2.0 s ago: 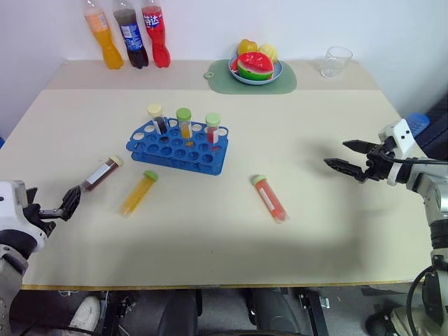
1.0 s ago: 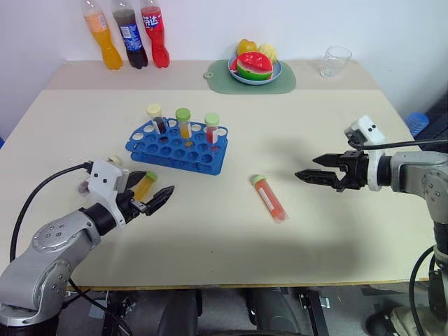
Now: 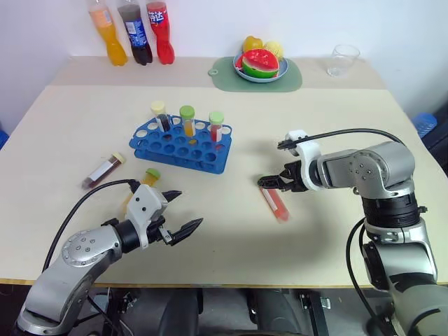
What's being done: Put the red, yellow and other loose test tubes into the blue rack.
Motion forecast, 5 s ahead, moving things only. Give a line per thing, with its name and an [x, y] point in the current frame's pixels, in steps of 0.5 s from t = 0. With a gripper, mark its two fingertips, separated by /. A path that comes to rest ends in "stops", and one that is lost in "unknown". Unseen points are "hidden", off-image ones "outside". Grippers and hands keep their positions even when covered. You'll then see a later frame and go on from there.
red test tube with light green cap: [270, 200] [270, 200] [270, 200] [227, 145] [198, 133] [197, 140] [203, 148] [205, 153] [205, 153] [205, 153] [211, 151]
yellow test tube with green cap: [139, 193] [139, 193] [139, 193] [139, 193] [139, 193] [139, 193] [139, 193] [139, 193] [133, 194] [134, 191] [153, 142]
left gripper: [183, 192]/[204, 218] [190, 204]/[207, 235] [190, 204]/[206, 235] [152, 174]/[178, 192] [140, 164]/[170, 176] [141, 162]/[171, 175] [140, 162]/[171, 173] [139, 159]/[169, 171] [126, 188]/[146, 201] [129, 187]/[141, 193] [147, 141]/[162, 143]
right gripper: [260, 178]/[257, 183] [265, 191]/[261, 197] [270, 188]/[262, 197] [230, 138]/[219, 149] [202, 124]/[189, 132] [202, 132]/[189, 139] [209, 138]/[195, 147] [211, 122]/[189, 142] [232, 165]/[227, 200] [223, 178]/[218, 214] [226, 175]/[219, 208]

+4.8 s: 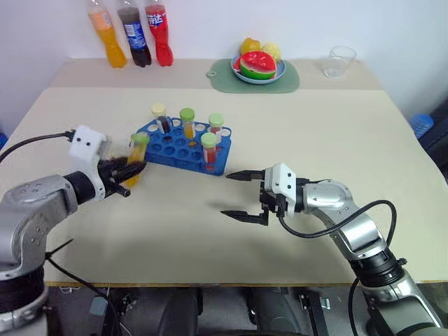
yellow test tube with green cap: [136, 160] [178, 116] [183, 124] [184, 136] [183, 146] stops
dark brown test tube with cream cap: hidden [105, 171] [105, 171] [105, 171] [105, 171] [98, 161] [92, 151] [119, 136] [158, 125] [154, 133] [153, 141]
left gripper: [131, 160]/[146, 163] [170, 113]/[186, 113] [176, 123]/[191, 122] [176, 136]/[191, 135] [137, 107]/[168, 116] [117, 121]/[140, 129] [97, 135]/[111, 141] [115, 128]/[129, 132] [150, 118]/[166, 118] [147, 123]/[163, 122] [135, 123]/[169, 125]
right gripper: [225, 176]/[220, 211] [227, 172]/[218, 204] [230, 170]/[220, 200] [232, 167]/[221, 198] [233, 166]/[222, 195] [231, 167]/[221, 199] [229, 169]/[220, 202] [227, 168]/[217, 201] [227, 165]/[216, 197] stops

